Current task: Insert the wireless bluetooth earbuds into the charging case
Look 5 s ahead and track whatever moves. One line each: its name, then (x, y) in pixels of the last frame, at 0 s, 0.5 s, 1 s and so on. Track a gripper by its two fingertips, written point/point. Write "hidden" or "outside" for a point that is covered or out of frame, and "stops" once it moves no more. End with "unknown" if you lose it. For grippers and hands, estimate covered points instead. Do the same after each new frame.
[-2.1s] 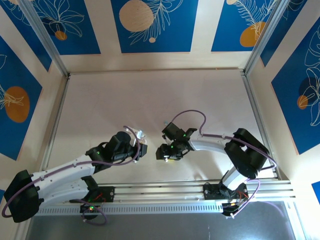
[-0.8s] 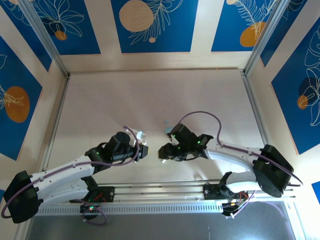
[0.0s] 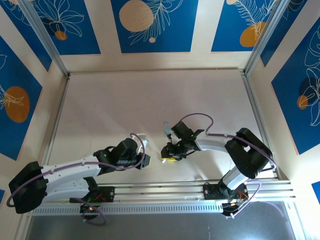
robot's right gripper: (162, 158)/(167, 159) (160, 157)/(164, 158) (160, 159)/(164, 160) (160, 157)/(167, 158) (158, 157)/(164, 158) (156, 160)/(163, 161) (158, 159)/(165, 160) (158, 159)/(163, 160) (159, 159)/(163, 160) (160, 159)/(162, 160) (161, 161)/(163, 161)

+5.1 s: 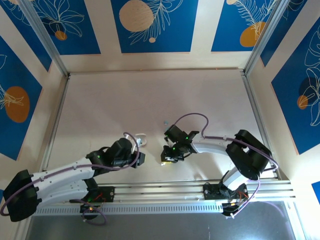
robot's left gripper: (141, 155)/(144, 156) (126, 140)/(129, 140) (124, 130)/(127, 129) (115, 132)/(118, 131) (109, 134)/(112, 132) stops
robot's right gripper: (163, 161)/(165, 161) (164, 151)/(167, 151) (158, 145)/(160, 144) (153, 141)/(155, 140) (150, 140)/(152, 139) (146, 139)/(148, 138) (143, 138)/(145, 137) (142, 139)/(144, 138) (143, 140)/(145, 139) stops

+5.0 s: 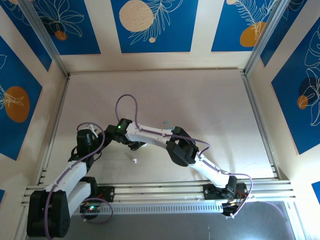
robot's left gripper: (108, 135)/(111, 133) (109, 135)/(111, 132) (112, 133)/(115, 131) (122, 133)/(126, 132) (119, 129)/(132, 131) (118, 130)/(132, 131) (123, 146)/(135, 143) (126, 157)/(138, 154) (130, 160)/(142, 156) (133, 160)/(144, 157) (134, 160)/(146, 157)
robot's right gripper: (143, 142)/(146, 139) (142, 141)/(146, 138) (146, 142)/(153, 139) (158, 142)/(167, 141) (161, 140)/(169, 141) (158, 146)/(170, 145) (159, 149)/(172, 147) (162, 146)/(176, 146) (166, 147)/(179, 148) stops

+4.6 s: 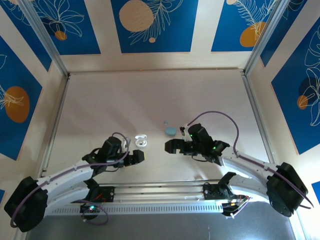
robot's left gripper: (133, 160)/(145, 157) (134, 160)/(146, 157) (135, 158)/(147, 155) (135, 157)/(148, 155) (130, 149)/(143, 148) (116, 141)/(130, 143) (116, 141)/(131, 142) (114, 139)/(127, 138) stops
robot's right gripper: (166, 147)/(178, 147) (166, 147)/(178, 148) (166, 146)/(178, 147) (167, 147)/(179, 148) (167, 147)/(179, 148) (167, 146)/(179, 148) (159, 151)/(173, 152) (148, 152)/(155, 154) (141, 158)/(145, 159) (137, 158)/(140, 159) (135, 157)/(139, 159)

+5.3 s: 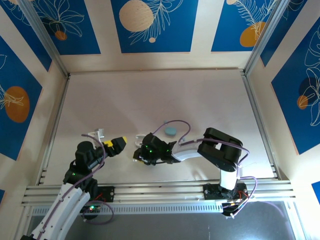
robot's right gripper: (135, 157)/(138, 159) (134, 157)/(137, 159) (134, 157)/(136, 158) (138, 152)/(140, 153) (139, 142)/(141, 142) stops

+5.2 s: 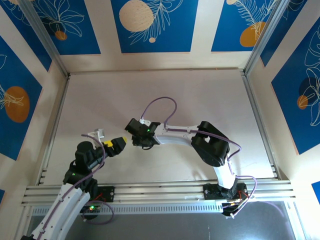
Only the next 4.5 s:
robot's left gripper: (114, 140)/(125, 138) (114, 139)/(124, 137) (115, 141)/(125, 138) (118, 141)/(128, 137) (126, 130)/(131, 128) (135, 121)/(136, 120) (138, 120)/(139, 120) (138, 121)/(139, 121) (138, 123)/(139, 122) (138, 130)/(138, 130)
robot's right gripper: (137, 140)/(142, 140) (141, 139)/(150, 140) (164, 144)/(179, 143) (175, 150)/(188, 150) (162, 155)/(168, 154) (152, 153)/(152, 153) (145, 151)/(145, 151) (144, 147)/(144, 147) (145, 144)/(145, 144) (145, 144)/(145, 144)

